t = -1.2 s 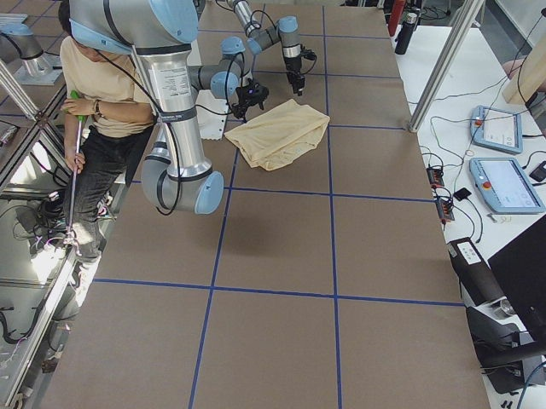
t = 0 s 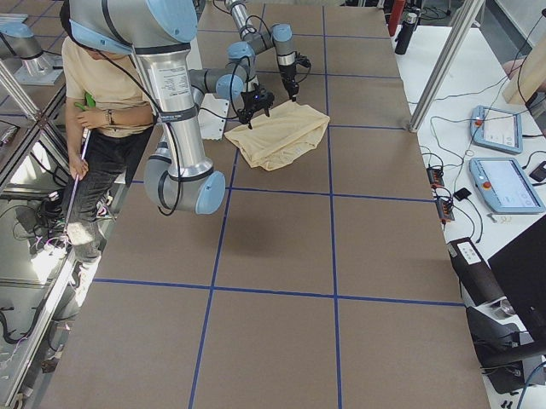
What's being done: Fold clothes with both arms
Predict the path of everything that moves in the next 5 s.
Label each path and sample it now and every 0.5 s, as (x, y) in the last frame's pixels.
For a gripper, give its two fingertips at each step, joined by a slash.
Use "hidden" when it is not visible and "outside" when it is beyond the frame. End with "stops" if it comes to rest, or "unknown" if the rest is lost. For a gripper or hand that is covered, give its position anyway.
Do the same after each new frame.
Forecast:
pale yellow shirt: (280, 134) (283, 132) (285, 129) (288, 127) (295, 125) (301, 123) (306, 121) stops
robot's left gripper: (292, 100)/(294, 102) (292, 100)/(295, 102) (293, 101)/(293, 101) (306, 94)/(307, 94) (341, 93)/(341, 93) (352, 92)/(354, 95) (335, 74)/(337, 77) (326, 62)/(326, 65) stops
robot's right gripper: (267, 117)/(251, 129) (267, 119)/(251, 130) (268, 118)/(252, 129) (271, 118)/(255, 129) (278, 121)/(262, 132) (282, 115)/(267, 127) (270, 111)/(263, 124) (263, 114)/(266, 121) (265, 115)/(268, 118) (262, 117)/(266, 120) (260, 119)/(264, 123)

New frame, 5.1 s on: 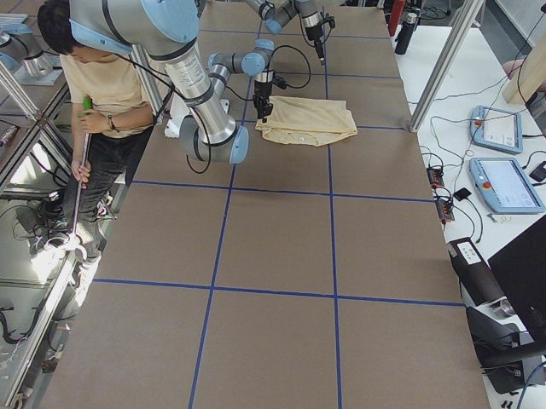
robot's left gripper: (323, 62)/(324, 65) (323, 62)/(324, 65) (323, 62)/(324, 65) (323, 62)/(324, 65) (323, 62)/(324, 65) (323, 62)/(324, 65) (323, 61)/(324, 64) (323, 61)/(324, 64) (323, 61)/(324, 64) (323, 60)/(324, 63) (312, 67)/(316, 69)
robot's right gripper: (259, 119)/(264, 123) (261, 122)/(261, 122) (256, 132)/(256, 132) (255, 135)/(256, 137) (261, 128)/(259, 135) (268, 131)/(257, 138) (272, 133)/(260, 139) (274, 135)/(262, 140) (272, 137)/(263, 141) (268, 136)/(268, 136) (268, 132)/(267, 132)

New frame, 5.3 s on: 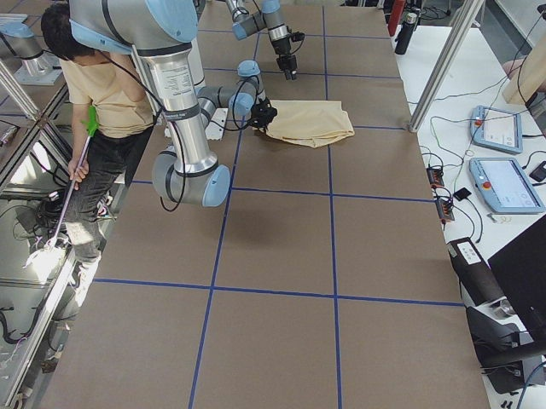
robot's left gripper: (292, 79)/(297, 79) (270, 91)/(277, 91) (259, 98)/(267, 99) (257, 101)/(264, 102) (262, 101)/(262, 101) (256, 91)/(257, 91) (249, 78)/(249, 78) (281, 78)/(282, 78) (310, 79)/(310, 79) (326, 86)/(326, 86) (346, 81)/(352, 82)
robot's right gripper: (266, 131)/(266, 132) (265, 132)/(265, 132) (265, 131)/(265, 131) (265, 131)/(265, 131) (265, 131)/(264, 131) (259, 129)/(258, 129) (255, 118)/(254, 118) (293, 117)/(292, 117) (316, 119)/(315, 119) (328, 126)/(327, 126) (365, 122)/(351, 128)

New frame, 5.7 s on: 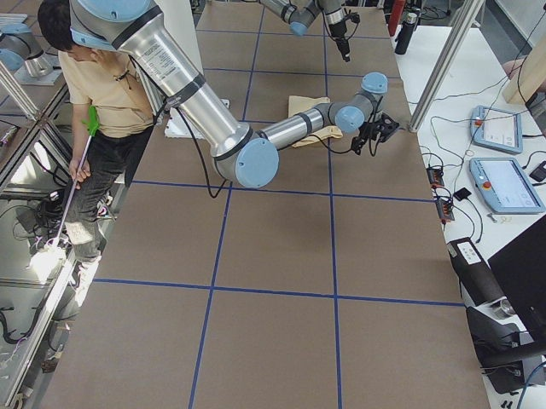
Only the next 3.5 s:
robot's left gripper: (346, 63)/(349, 65) (342, 28)/(340, 31) outside/(332, 2) outside outside stops
robot's right gripper: (372, 138)/(357, 151) (377, 176)/(369, 195) (361, 235)/(359, 260) (339, 257)/(340, 285) (318, 257)/(319, 286) (307, 246)/(307, 275) (307, 243)/(306, 273) (307, 241)/(307, 271)

